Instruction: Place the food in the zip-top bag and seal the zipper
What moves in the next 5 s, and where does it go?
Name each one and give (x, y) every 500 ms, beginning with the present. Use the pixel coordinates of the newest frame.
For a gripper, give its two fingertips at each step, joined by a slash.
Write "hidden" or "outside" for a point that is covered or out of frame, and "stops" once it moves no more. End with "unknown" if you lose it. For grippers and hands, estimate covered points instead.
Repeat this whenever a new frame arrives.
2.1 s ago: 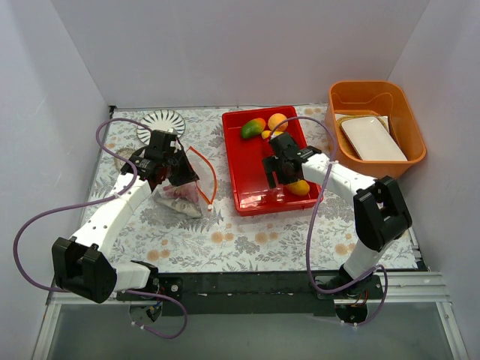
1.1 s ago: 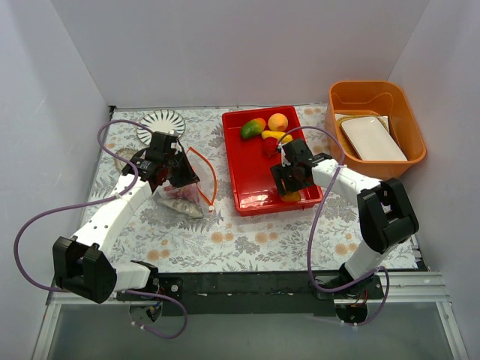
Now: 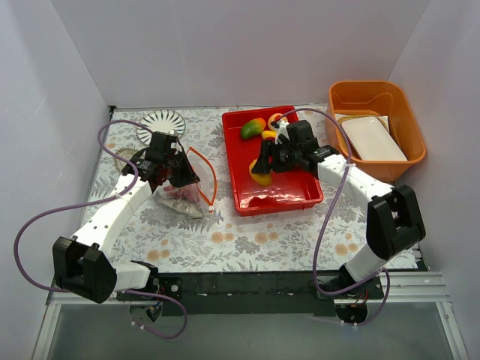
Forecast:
clear zip-top bag with orange zipper: (187, 185) (187, 185) (187, 185) (187, 184) (187, 184) (188, 183) (188, 183) (187, 182) (181, 177) (155, 158) (177, 166)
yellow lemon: (260, 173) (247, 157) (230, 159) (214, 168) (210, 174) (205, 177) (195, 183) (192, 184) (184, 182) (147, 169) (177, 175)
gray toy fish: (180, 206) (180, 206) (181, 206) (182, 205) (182, 205) (184, 205) (184, 204) (183, 203) (178, 200) (153, 185) (185, 190)
purple grape bunch: (179, 192) (179, 192) (179, 192) (179, 192) (179, 192) (180, 192) (179, 193) (177, 193) (170, 189) (139, 177) (192, 173)
robot's left gripper: (198, 180)/(199, 179) (197, 179)/(198, 178) (197, 178)/(198, 178) (196, 177)/(197, 176) (196, 176)/(197, 175) (195, 174)/(196, 174) (191, 173)/(192, 172) (189, 171)/(190, 171) (172, 169)/(174, 168) (132, 157)/(133, 156) (146, 160)/(147, 159)
robot's right gripper: (253, 170)/(266, 168) (243, 145)/(255, 141) (216, 168)/(227, 163) (207, 167)/(218, 163) (202, 174)/(213, 169) (196, 176)/(207, 172) (199, 174)/(215, 167) (204, 169)/(217, 163) (203, 168)/(203, 168) (177, 153)/(177, 153) (170, 158)/(170, 158)

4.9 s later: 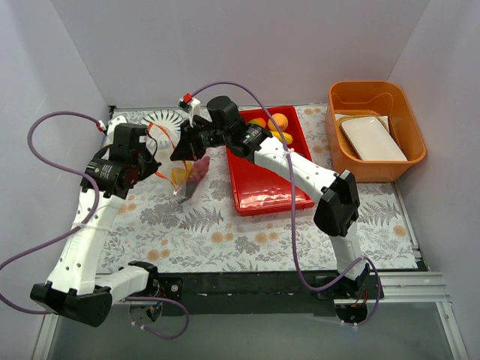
clear zip-top bag with orange zipper: (179, 164) (164, 182) (175, 186) (177, 182) (182, 181) stops
yellow lemon: (181, 173) (150, 192) (174, 191) (178, 188) (183, 188) stops
dark purple round fruit: hidden (293, 161) (293, 161) (293, 161) (293, 161) (293, 161) (294, 166) (294, 173) (294, 176) (292, 177) (282, 172)
gray toy fish: (189, 187) (156, 209) (171, 209) (176, 206) (180, 206) stops
purple grape bunch: (199, 169) (145, 200) (156, 198) (160, 198) (164, 197) stops
robot's left gripper: (150, 165)/(151, 164) (154, 169)/(155, 168) (175, 176)/(176, 175) (180, 172)/(181, 171) (184, 171)/(185, 171) stops
robot's right gripper: (171, 157)/(171, 157) (180, 171)/(180, 171) (204, 181)/(205, 180) (235, 151)/(254, 147) (274, 158)/(293, 152) (279, 158)/(298, 151) (283, 163)/(297, 157) (282, 167)/(300, 160) (287, 173)/(305, 168) (286, 173)/(299, 170) (279, 171)/(292, 169)

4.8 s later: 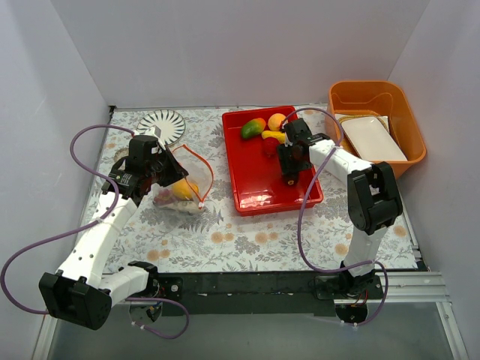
clear zip-top bag with orange zipper: (183, 182) (183, 182) (185, 183) (188, 183) (192, 182) (186, 177) (166, 161) (165, 165) (156, 161) (164, 178) (177, 188)
yellow lemon: (185, 189) (185, 189) (186, 189) (189, 189) (193, 188) (187, 182) (169, 165) (161, 172) (141, 171) (150, 186) (165, 191)
dark purple round fruit: (290, 177) (273, 166) (232, 173) (202, 181) (200, 185) (194, 181) (173, 170) (163, 180) (160, 173) (170, 187) (186, 194)
gray toy fish: (181, 207) (181, 207) (183, 207) (186, 207) (192, 204) (188, 199) (175, 186) (162, 196) (146, 192) (155, 203) (173, 211)
purple grape bunch: (165, 197) (165, 197) (167, 197) (171, 197) (179, 196) (179, 196) hidden (187, 185) hidden (149, 202) (156, 204)
robot's left gripper: (186, 173)/(187, 172) (187, 173)/(188, 172) (188, 174)/(190, 173) (190, 171)/(191, 171) (189, 169)/(190, 168) (188, 169)/(190, 169) (135, 155)/(136, 154) (132, 155)/(134, 154) (141, 150)/(142, 149) (146, 157)/(148, 156) (176, 177)/(177, 176)
robot's right gripper: (284, 174)/(297, 171) (268, 162)/(280, 160) (212, 162)/(221, 157) (195, 176)/(204, 171) (199, 166)/(215, 155) (209, 170)/(218, 165) (176, 158)/(176, 158) (179, 160)/(179, 160) (179, 160)/(179, 160) (186, 169)/(186, 169) (214, 184)/(230, 178)

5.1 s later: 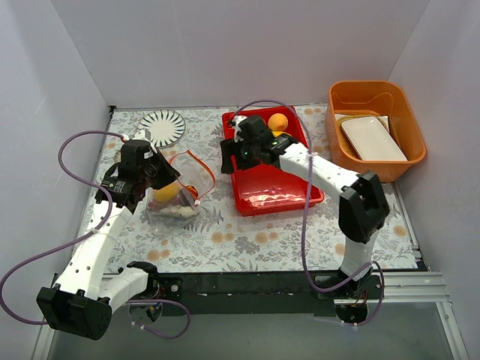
red apple: hidden (271, 147) (271, 147) (270, 146) (270, 148) (271, 153) (266, 158) (234, 168) (208, 173) (199, 179) (205, 187)
robot's left gripper: (178, 174)/(179, 173) (184, 172)/(185, 171) stops
robot's right gripper: (222, 171)/(238, 166) (256, 146)/(274, 145) (263, 137)/(280, 136) (265, 142)/(278, 142) (263, 145)/(278, 144) (265, 148)/(277, 147) (265, 159)/(277, 159) (225, 164)/(235, 161) (202, 172)/(211, 169) (188, 172)/(201, 165) (215, 150)/(234, 144)

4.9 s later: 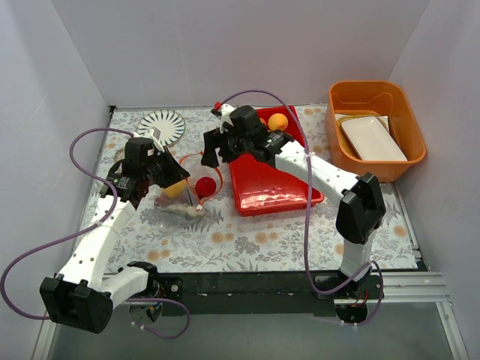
long yellow fruit: hidden hidden (277, 137) (278, 138) (277, 140) (272, 154) (268, 169) (255, 165) (231, 166) (210, 175) (199, 179)
robot's right gripper: (203, 161)/(219, 154) (252, 135)/(272, 134) (266, 143)/(284, 137) (269, 138)/(285, 128) (270, 142)/(283, 133) (268, 159)/(276, 154) (264, 176)/(272, 171) (253, 165)/(261, 159) (227, 172)/(233, 164) (206, 181)/(212, 174) (191, 183)/(198, 177)

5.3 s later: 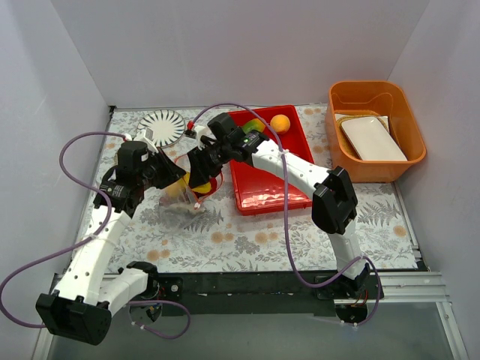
long yellow fruit: (196, 182) (189, 182) (184, 183) stops
orange peach: (280, 124) (280, 124) (280, 124) hidden hidden (277, 124) (277, 128) (276, 149) (273, 164) (268, 172) (264, 178)
robot's left gripper: (184, 171)/(185, 171) (178, 169)/(179, 168) (174, 169)/(176, 168) (176, 169)/(177, 168) (178, 172)/(179, 172) stops
robot's right gripper: (188, 187)/(195, 181) (184, 188)/(195, 176) (216, 154)/(236, 140) (262, 130)/(284, 126) (260, 119)/(281, 114) (268, 117)/(289, 113) (267, 124)/(284, 121) (269, 147)/(286, 142) (261, 168)/(278, 161) (260, 175)/(279, 167) (262, 172)/(282, 165)

